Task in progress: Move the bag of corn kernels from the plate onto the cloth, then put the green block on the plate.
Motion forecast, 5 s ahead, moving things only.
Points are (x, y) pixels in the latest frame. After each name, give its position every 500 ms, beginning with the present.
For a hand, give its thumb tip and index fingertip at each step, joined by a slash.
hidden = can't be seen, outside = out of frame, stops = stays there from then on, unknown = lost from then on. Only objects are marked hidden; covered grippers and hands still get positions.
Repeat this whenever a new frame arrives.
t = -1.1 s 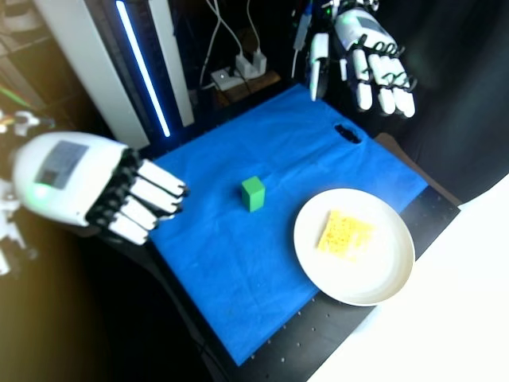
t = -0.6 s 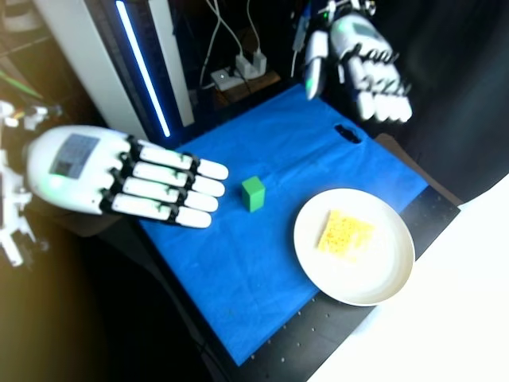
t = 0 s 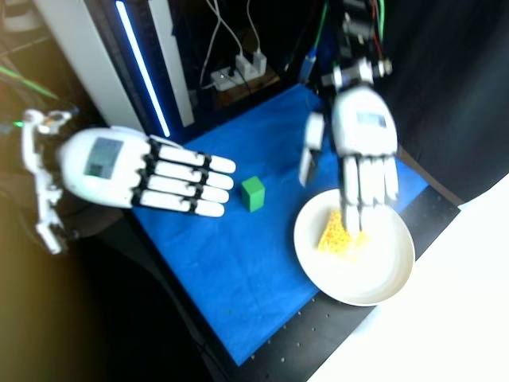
bag of yellow corn kernels: (346, 236) (341, 237) (335, 230) (325, 203) (308, 163) (294, 132) (288, 139) stops
white round plate: (354, 247) (350, 246) (345, 243) (342, 241) stops
left white robot hand: (182, 150)/(234, 167) (184, 155)/(234, 173) (182, 158)/(233, 174) (181, 158)/(232, 175) (183, 157)/(232, 174) (186, 156)/(235, 173) (193, 155)/(243, 174) (225, 163)/(272, 167) (247, 171)/(288, 168) (266, 177)/(299, 171) (285, 183)/(310, 174)
right white robot hand: (304, 184)/(353, 235) (318, 210)/(352, 252) (323, 209)/(347, 251) (318, 189)/(335, 220) (302, 149)/(315, 176) (288, 115)/(306, 138) (287, 101)/(338, 124) (298, 97)/(360, 109) (303, 97)/(364, 106) stops

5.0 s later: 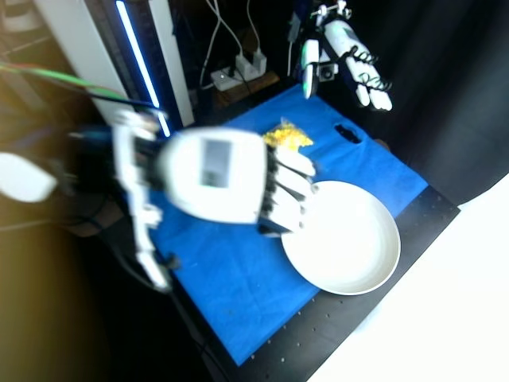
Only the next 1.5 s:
left white robot hand: (285, 183)/(310, 174) (328, 219)/(355, 212) (336, 207)/(381, 211) (328, 177)/(383, 185)
right white robot hand: (307, 97)/(365, 105) (306, 102)/(363, 112) (305, 106)/(359, 116) (304, 107)/(359, 116)

